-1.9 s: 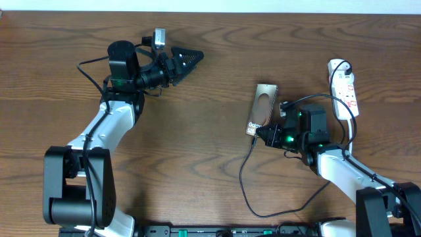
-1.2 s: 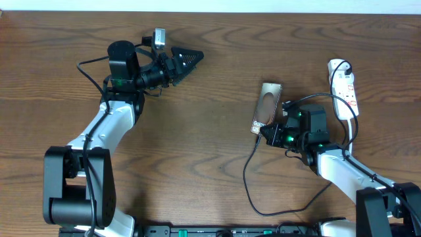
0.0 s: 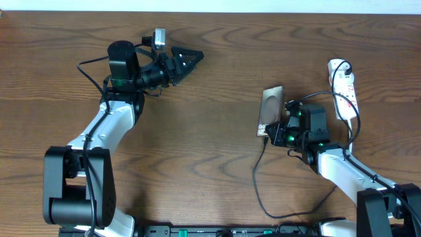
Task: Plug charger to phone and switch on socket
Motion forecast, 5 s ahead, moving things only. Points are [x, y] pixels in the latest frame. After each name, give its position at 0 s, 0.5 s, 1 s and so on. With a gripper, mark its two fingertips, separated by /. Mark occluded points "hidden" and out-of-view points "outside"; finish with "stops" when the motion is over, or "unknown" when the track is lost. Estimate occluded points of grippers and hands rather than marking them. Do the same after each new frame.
robot's right gripper: [268, 128]/[271, 129] [271, 128]/[280, 129] [261, 129]/[281, 132] [258, 108]/[283, 114] [330, 69]/[368, 78] [371, 85]/[404, 102] [361, 90]/[389, 106] [354, 84]/[379, 99] [353, 85]/[377, 101] stops

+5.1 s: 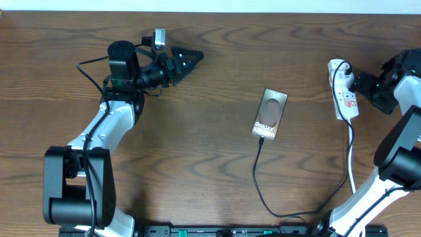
robot's left gripper: [194, 64]/[202, 55] [194, 64]/[202, 55] [194, 64]/[202, 55] [194, 64]/[202, 55] [194, 64]/[202, 55] [194, 64]/[202, 55] [190, 52]/[199, 51] [191, 112]/[199, 105] [183, 125]/[198, 132] [152, 124]/[176, 128] [143, 137]/[169, 140]
robot's right gripper: [350, 88]/[374, 104] [342, 91]/[367, 106] [364, 89]/[393, 106] stops

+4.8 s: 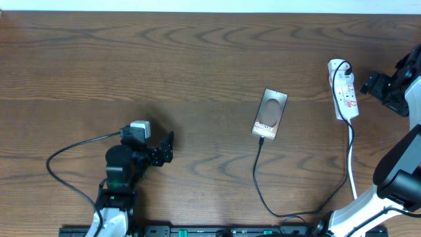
robot's left gripper: [146, 130]/[171, 133] [138, 146]/[165, 147] [117, 134]/[149, 136] stops
robot's right gripper: [365, 89]/[394, 106] [365, 89]/[394, 106] [366, 89]/[394, 106] [366, 89]/[394, 106] [366, 89]/[394, 106] [365, 86]/[395, 102] [341, 66]/[377, 77] [313, 122]/[346, 130] [293, 135]/[322, 136] [288, 154]/[318, 153] [293, 145]/[325, 143]

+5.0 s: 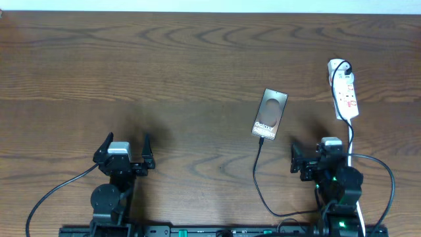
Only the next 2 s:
robot's right gripper: [293, 145]/[325, 143] [301, 136]/[337, 132] stops

